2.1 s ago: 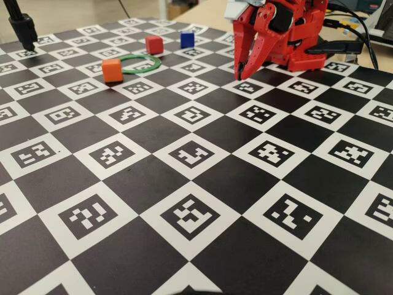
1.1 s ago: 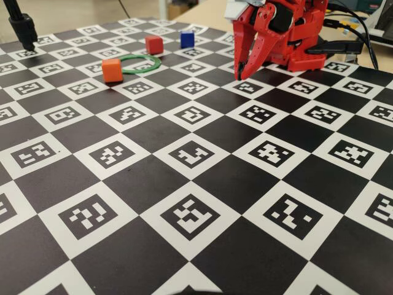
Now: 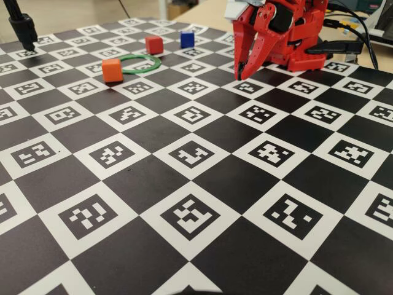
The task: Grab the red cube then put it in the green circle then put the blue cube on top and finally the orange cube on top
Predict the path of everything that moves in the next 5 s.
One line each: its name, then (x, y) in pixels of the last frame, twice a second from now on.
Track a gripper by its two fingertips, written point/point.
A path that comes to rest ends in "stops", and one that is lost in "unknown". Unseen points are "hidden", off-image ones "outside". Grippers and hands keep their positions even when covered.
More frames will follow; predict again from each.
red robot gripper: (242, 79)/(237, 79) (242, 79)/(237, 79) (242, 79)/(237, 79) (242, 79)/(237, 79) (242, 79)/(237, 79) (240, 45)/(237, 45) outside outside outside outside (125, 23)/(167, 24)

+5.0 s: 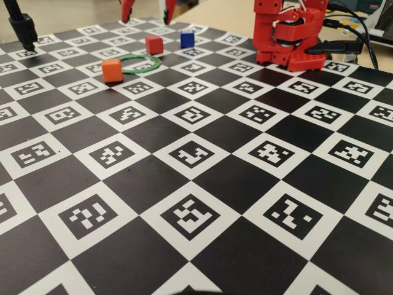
red cube: (154, 45) (154, 45) (154, 45) (155, 45) (157, 45) (153, 29) (149, 14) (144, 0) hidden (133, 13) (134, 30)
red robot gripper: (125, 23)/(167, 24) (125, 32)/(166, 34) (125, 42)/(166, 44) (135, 46)/(166, 46) (146, 48)/(165, 46) (141, 33)/(162, 30) (136, 17)/(158, 15) outside outside (119, 19)/(141, 14) (120, 36)/(142, 31)

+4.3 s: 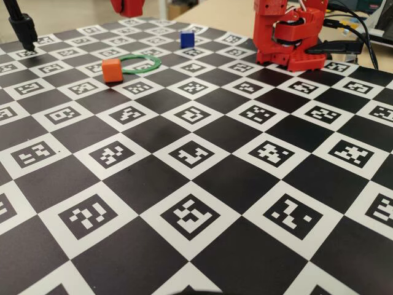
red cube: (133, 7) (134, 23) (135, 40) (136, 54) (136, 55) stops
red robot gripper: (118, 12)/(141, 7) (120, 29)/(142, 24) (121, 46)/(143, 41) (121, 59)/(144, 54) (114, 60)/(144, 56) (107, 60)/(145, 57) (102, 50)/(147, 49) (94, 20)/(142, 22) outside outside outside

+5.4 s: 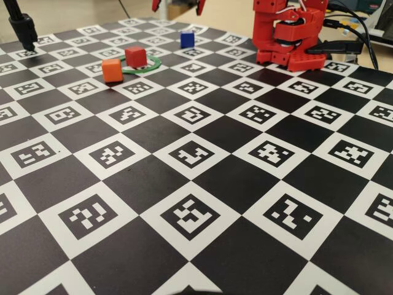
blue cube: (187, 39) (187, 39) (187, 39) (187, 39) (187, 39) (187, 36) (186, 32) (182, 25) hidden hidden (128, 4)
red robot gripper: (154, 10)/(199, 15) (161, 26)/(204, 29) (160, 35)/(201, 38) (160, 38)/(200, 41) (175, 44)/(200, 42) (175, 41)/(198, 38) (175, 38)/(197, 35) (172, 31)/(192, 28) outside outside (116, 10)/(138, 7)

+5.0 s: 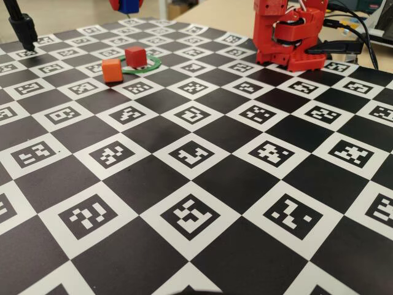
blue cube: (128, 4) (135, 25) (135, 36) (137, 40) stops
red robot gripper: (116, 10)/(138, 7) (123, 33)/(145, 28) (123, 44)/(144, 39) (125, 49)/(146, 42) (103, 45)/(145, 41) (99, 37)/(148, 37) outside outside (52, 0)/(114, 4) (62, 28)/(126, 36) (69, 45)/(129, 53)

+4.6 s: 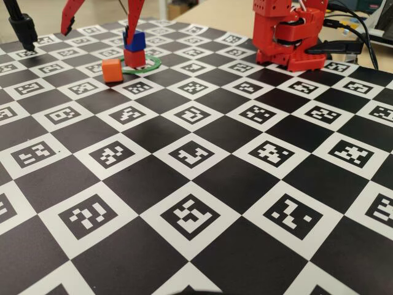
orange cube: (112, 71) (112, 71) (112, 71) (113, 70) (117, 69) (123, 61) (122, 36) (122, 0) hidden hidden (135, 2)
red robot gripper: (64, 34)/(128, 44) (70, 48)/(129, 55) (75, 61)/(129, 65) (83, 72)/(130, 73) (104, 75)/(130, 73) (110, 67)/(136, 63) (108, 41)/(136, 38) (107, 1)/(134, 0) outside outside (124, 6)/(146, 2)

